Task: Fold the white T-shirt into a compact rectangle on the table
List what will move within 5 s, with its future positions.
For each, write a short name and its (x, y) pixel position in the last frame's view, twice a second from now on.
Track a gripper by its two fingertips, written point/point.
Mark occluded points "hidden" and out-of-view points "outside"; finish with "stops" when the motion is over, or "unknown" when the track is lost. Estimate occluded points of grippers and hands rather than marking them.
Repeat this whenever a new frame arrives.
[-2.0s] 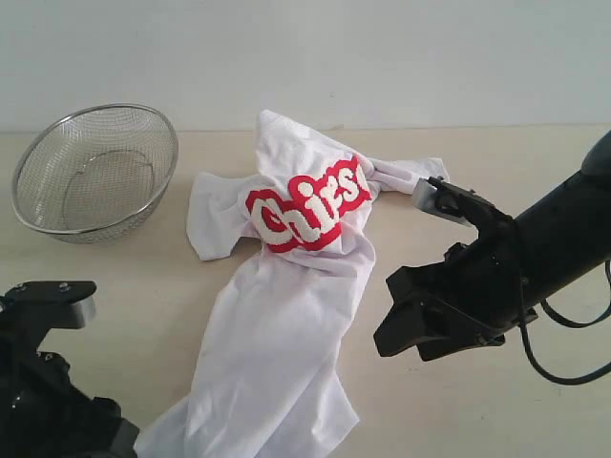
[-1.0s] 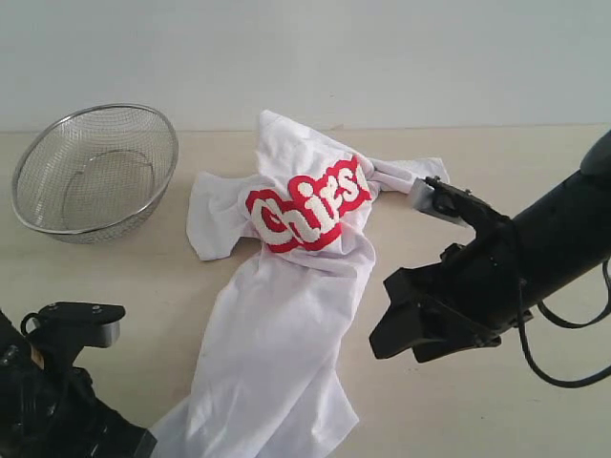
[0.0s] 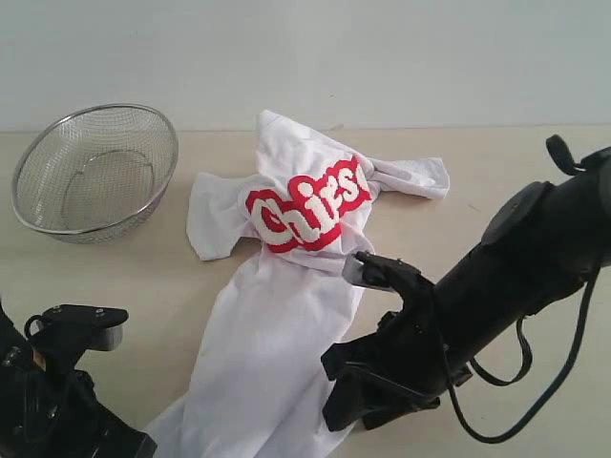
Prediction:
white T-shirt with red lettering: (288, 291) (288, 291) (288, 293) (288, 294) (277, 297) (277, 298) (279, 298) (280, 298) (278, 298) (252, 302) (252, 302)
robot's left gripper: outside outside outside outside (115, 384)/(120, 384) (89, 182)/(94, 181) (164, 308)/(168, 309) (210, 353)/(213, 354) (201, 374)/(204, 374) (139, 352)/(142, 353) (138, 352)/(142, 353)
robot's right gripper: (321, 419)/(360, 420) (335, 428)/(335, 428) (376, 368)/(377, 368) (439, 329)/(439, 329) (417, 326)/(418, 326) (387, 337)/(392, 338) (355, 329)/(386, 331) (366, 327)/(371, 327) (335, 357)/(339, 356) (317, 370)/(322, 370) (272, 412)/(277, 411)

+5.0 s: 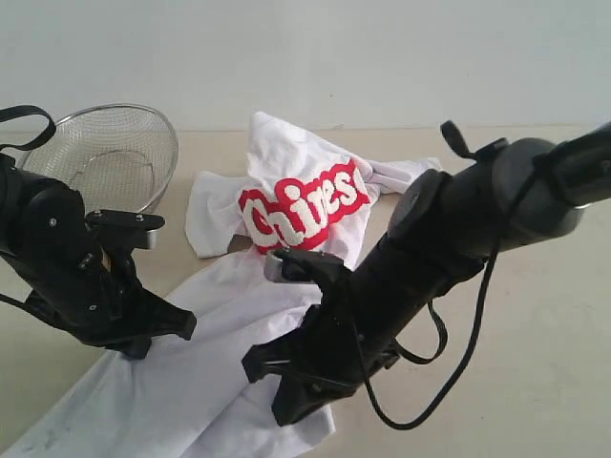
white T-shirt with red lettering: (252, 302) (260, 306) (267, 310) (271, 311) (273, 312) (273, 312) (273, 312) (273, 314) (275, 314) (283, 314) (288, 315)
robot's left gripper: (138, 352)/(142, 353) (138, 352)/(141, 353) (133, 350)/(137, 350) (130, 346)/(134, 346) (171, 251)/(174, 252) (227, 182)/(230, 182) (232, 205)/(234, 205) (233, 217)/(236, 217) (232, 215)/(235, 215) (231, 198)/(234, 198) (275, 167)/(277, 167)
robot's right gripper: (272, 412)/(277, 411) (341, 419)/(346, 418) (439, 388)/(444, 387) (492, 394)/(497, 393) (371, 292)/(375, 292) (357, 315)/(361, 315) (355, 334)/(360, 333) (366, 343)/(370, 342) (388, 376)/(393, 375) (441, 376)/(446, 374) (443, 331)/(447, 331)

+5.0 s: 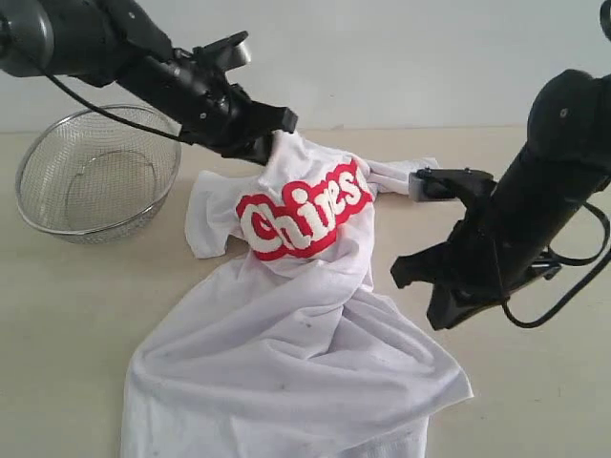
robot's left gripper: (282, 162)/(285, 162) (293, 127)/(296, 127) (315, 148)/(318, 148) (287, 172)/(314, 174) (217, 134)/(267, 143) (198, 83)/(248, 89) (199, 83)/(249, 88) (192, 51)/(245, 53) (164, 131)/(214, 134) (107, 262)/(161, 260) (104, 269)/(159, 266)
robot's right gripper: (434, 326)/(439, 326) (401, 329)/(405, 329) (398, 320)/(402, 320) (338, 231)/(381, 235) (284, 202)/(327, 207) (273, 133)/(275, 133) (248, 171)/(294, 173) (325, 151)/(366, 158) (366, 221)/(401, 231) (337, 249)/(373, 251) (345, 258)/(382, 259)

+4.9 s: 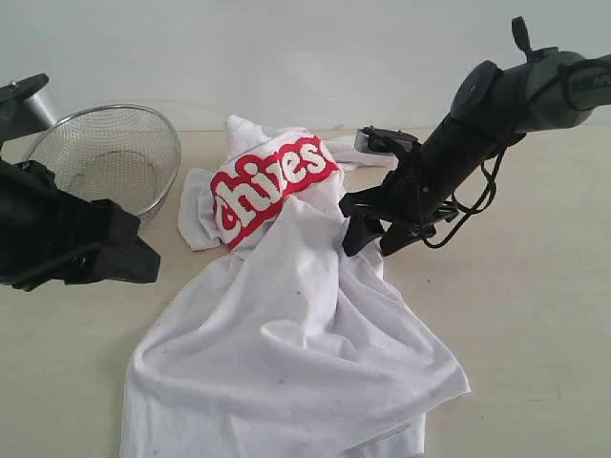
white T-shirt with red lettering: (285, 312) (286, 312) (302, 308) (316, 308) (319, 308) (319, 308) (319, 308) (324, 308) (344, 309) (364, 311) (367, 311)
robot's left gripper: (104, 269)/(158, 266) (106, 266)/(160, 263) (106, 261)/(160, 259) (106, 264)/(159, 265) (139, 331)/(148, 332) (177, 359)/(181, 359) (203, 379)/(206, 379) (211, 382)/(214, 381) stops
robot's right gripper: (346, 253)/(382, 254) (357, 277)/(359, 277) (432, 270)/(432, 270) (462, 249)/(462, 249) (456, 287)/(456, 287) (454, 361)/(454, 361) (470, 403)/(471, 403) (488, 419)/(488, 419) (540, 431)/(540, 431) outside (495, 274)/(495, 274)

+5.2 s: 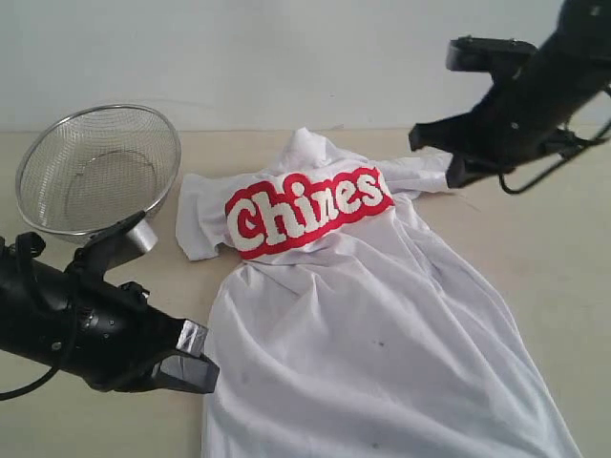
white T-shirt with red lettering: (367, 311) (367, 311) (367, 311) (367, 310) (372, 306) (382, 298) (391, 294) stops
robot's left gripper: (213, 378)/(217, 378) (218, 385)/(222, 385) (216, 381)/(220, 380) (215, 377)/(218, 377) (215, 376)/(218, 376) (216, 378)/(219, 378) (217, 380)/(220, 380) (217, 380)/(220, 380) (246, 337)/(249, 336) (257, 256)/(260, 255) (251, 206)/(254, 205)
robot's right gripper: (450, 186)/(450, 186) (424, 138)/(424, 138) (417, 170)/(418, 170) (419, 175)/(419, 175) (472, 171)/(472, 171) (549, 173)/(549, 173) (587, 178)/(588, 178) (588, 172)/(588, 172) (520, 66)/(520, 66) (432, 170)/(433, 170) (415, 210)/(415, 210)

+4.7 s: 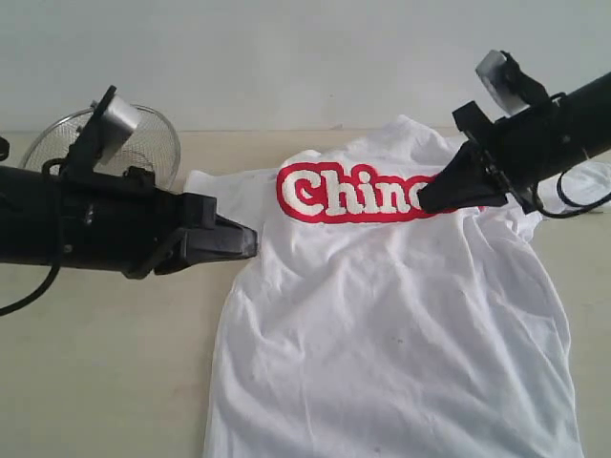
wire mesh basket: (98, 174) (98, 174) (98, 174) (98, 174) (98, 174) (93, 170) (87, 166) stops
robot's left gripper: (253, 247)/(256, 246) (246, 176)/(249, 176) (255, 152)/(258, 151) (245, 184)/(248, 184) (235, 195)/(238, 196) (227, 200)/(230, 201) (208, 197)/(210, 197) (202, 184)/(205, 184) (251, 159)/(253, 159) (247, 165)/(250, 165) (249, 178)/(251, 178)
robot's right gripper: (419, 204)/(419, 204) (405, 199)/(405, 199) (335, 226)/(336, 226) (318, 196)/(319, 196) (320, 178)/(320, 178) (324, 174)/(324, 174) (327, 172)/(327, 172) stops

